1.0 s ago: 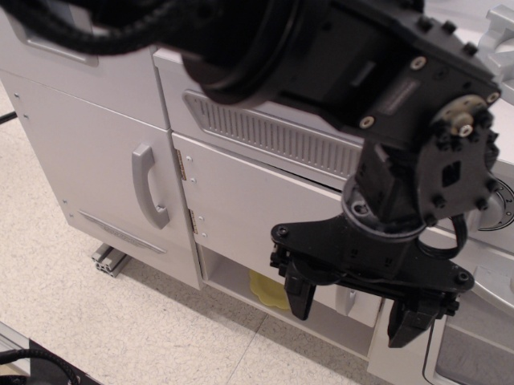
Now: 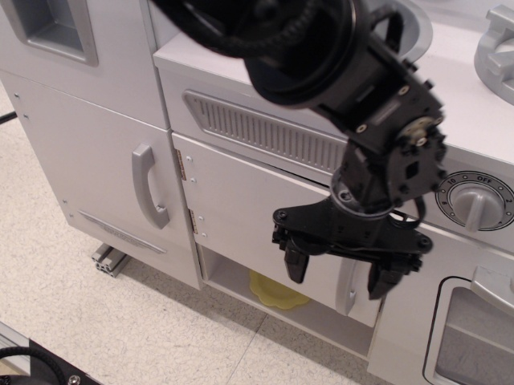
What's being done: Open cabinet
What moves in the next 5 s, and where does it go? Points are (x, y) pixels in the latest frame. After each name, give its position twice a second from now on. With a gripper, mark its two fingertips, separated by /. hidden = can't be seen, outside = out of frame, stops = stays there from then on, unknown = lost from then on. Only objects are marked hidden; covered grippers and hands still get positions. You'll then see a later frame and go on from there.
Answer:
white cabinet door with gray handle: (284, 230) (284, 230) (284, 230) (284, 230) (280, 239) (270, 252) (267, 255) (267, 255) (267, 255) (245, 266) (206, 285)
black robot gripper: (297, 282)/(374, 299) (304, 269)/(370, 288) (308, 264)/(368, 284) (331, 269)/(359, 280) (324, 283)/(346, 293) (285, 301)/(314, 314) (243, 261)/(308, 285) (293, 222)/(360, 243) (331, 239)/(391, 265) (287, 251)/(345, 276) (224, 263)/(281, 286)

